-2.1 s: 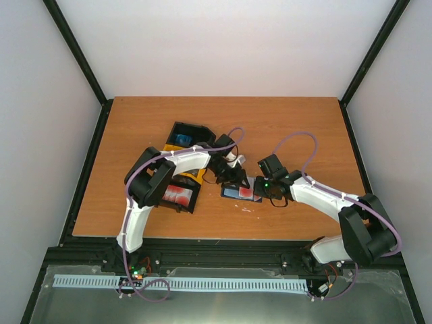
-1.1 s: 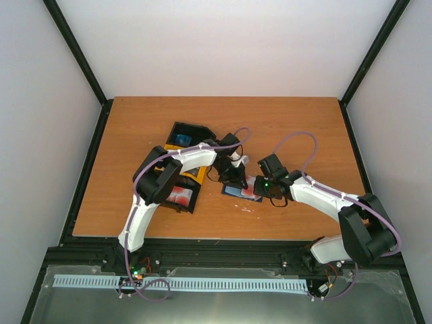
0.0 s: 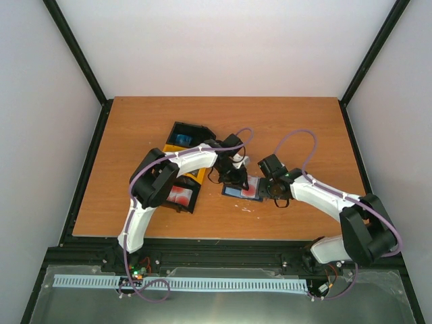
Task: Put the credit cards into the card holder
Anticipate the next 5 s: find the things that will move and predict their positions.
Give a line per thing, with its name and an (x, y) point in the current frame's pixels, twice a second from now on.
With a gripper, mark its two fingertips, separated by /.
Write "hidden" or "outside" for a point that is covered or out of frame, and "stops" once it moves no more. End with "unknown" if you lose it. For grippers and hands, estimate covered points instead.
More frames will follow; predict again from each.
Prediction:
red and white credit card: (250, 187) (250, 187) (249, 187) (248, 187) (249, 186) (250, 187) (251, 187) (251, 187) (251, 187) (256, 186) (259, 185)
robot's left gripper: (241, 189)/(248, 190) (247, 191)/(253, 191) (243, 188)/(252, 189) (240, 186)/(250, 187) (242, 186)/(249, 186) (246, 189)/(254, 189) (230, 175)/(245, 176) (223, 184)/(233, 183) (224, 188)/(234, 187) (230, 188)/(236, 187) (231, 187)/(237, 187)
robot's right gripper: (268, 191)/(268, 191) (266, 190)/(267, 190) (266, 190)/(266, 190) (265, 189)/(266, 190) (265, 189)/(265, 189) (265, 189)/(265, 189) (264, 179)/(264, 179) (263, 187)/(263, 187) (263, 189)/(263, 189) (262, 189)/(263, 189) (266, 189)/(266, 189)

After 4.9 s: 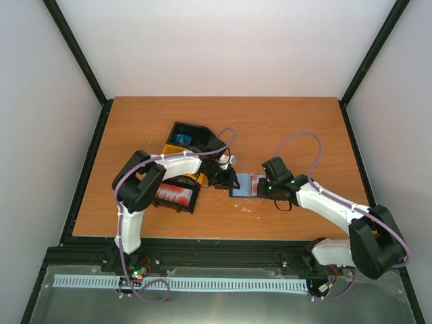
red and white credit card: (259, 185) (259, 185) (259, 184) (257, 183) (251, 183) (248, 183) (248, 183) (248, 183) (248, 183) (252, 182) (255, 181)
blue card holder with clear sleeves: (250, 186) (250, 186) (250, 185) (248, 184) (242, 183) (238, 183) stops
robot's left gripper: (232, 188)/(239, 187) (231, 187)/(237, 186) (233, 188)/(238, 187) (233, 187)/(236, 187) (223, 183)/(229, 183) (218, 181)/(225, 181) (224, 183)/(229, 183) (223, 187)/(228, 186) (229, 188)/(236, 187) (238, 184)/(244, 183) (242, 183)/(248, 183)
robot's right gripper: (263, 189)/(264, 189) (273, 185)/(273, 185) (272, 184)/(273, 184) (270, 184)/(270, 184) (263, 185)/(263, 186) (262, 186)/(262, 186) (262, 186)/(262, 186) (261, 186)/(262, 186) (261, 186)/(262, 186) (262, 186)/(262, 186) (265, 187)/(266, 187)

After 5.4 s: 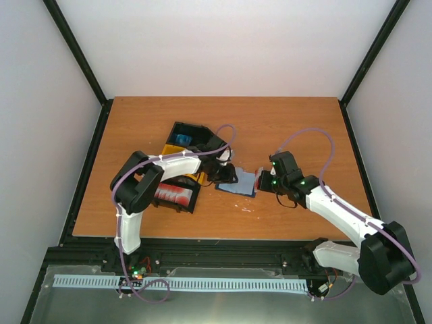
red and white credit card: (259, 180) (253, 180) (247, 180) (242, 180) (241, 180) (241, 180) (241, 180) (243, 180) (243, 181) (240, 180) (238, 179)
robot's left gripper: (230, 181)/(237, 181) (219, 178)/(228, 178) (215, 178)/(225, 178) (217, 175)/(227, 175) (215, 178)/(225, 178) (214, 180)/(218, 180) (213, 179)/(216, 179) (215, 180)/(217, 180) stops
robot's right gripper: (260, 180)/(260, 180) (250, 179)/(251, 179) (241, 183)/(241, 183) (241, 180)/(241, 180) (245, 181)/(245, 181) (242, 181)/(242, 181) (238, 180)/(239, 180) (241, 179)/(241, 179) (243, 180)/(244, 181) (240, 181)/(240, 181) (237, 179)/(237, 179)

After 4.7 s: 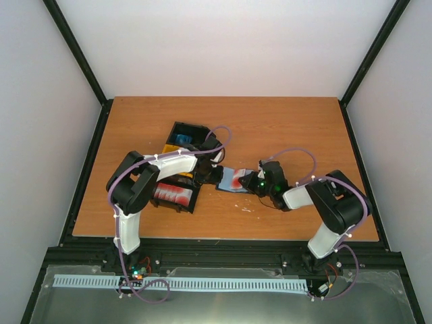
red and white credit card: (239, 180) (238, 179) (240, 180) (236, 179) (242, 180) (245, 181) (248, 182) (246, 180) stops
blue card holder with clear sleeves: (237, 181) (237, 181) (237, 181) (238, 181) (244, 182) (248, 183) stops
robot's left gripper: (217, 183)/(219, 183) (217, 183)/(219, 183) (217, 183)/(219, 183) (217, 183)/(219, 183) (218, 183)/(221, 183) (221, 184)/(224, 184) (223, 185)/(228, 185) (228, 184)/(233, 184) (229, 183)/(234, 183) (218, 167)/(230, 168) (206, 176)/(218, 176)
robot's right gripper: (239, 180)/(239, 180) (238, 180)/(238, 180) (240, 181)/(240, 181) (235, 181)/(237, 182) (236, 177)/(247, 182) (242, 179)/(258, 184) (247, 181)/(260, 185) (244, 183)/(254, 185) (237, 178)/(247, 181) (246, 166)/(259, 168) (243, 172)/(256, 172)

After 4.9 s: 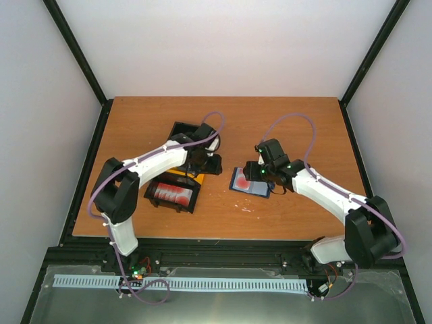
robot's left gripper: (210, 171)/(221, 172) (175, 193)/(191, 188) (170, 193)/(181, 188) (174, 194)/(182, 191) (181, 193)/(187, 191) (172, 192)/(183, 188) (175, 193)/(182, 191) (177, 191)/(182, 190) (185, 196)/(188, 194) (181, 195)/(186, 193) (181, 196)/(185, 194)
robot's right gripper: (244, 171)/(257, 171) (237, 179)/(248, 179) (221, 191)/(232, 190) (199, 198)/(209, 194) (196, 200)/(206, 195) stops

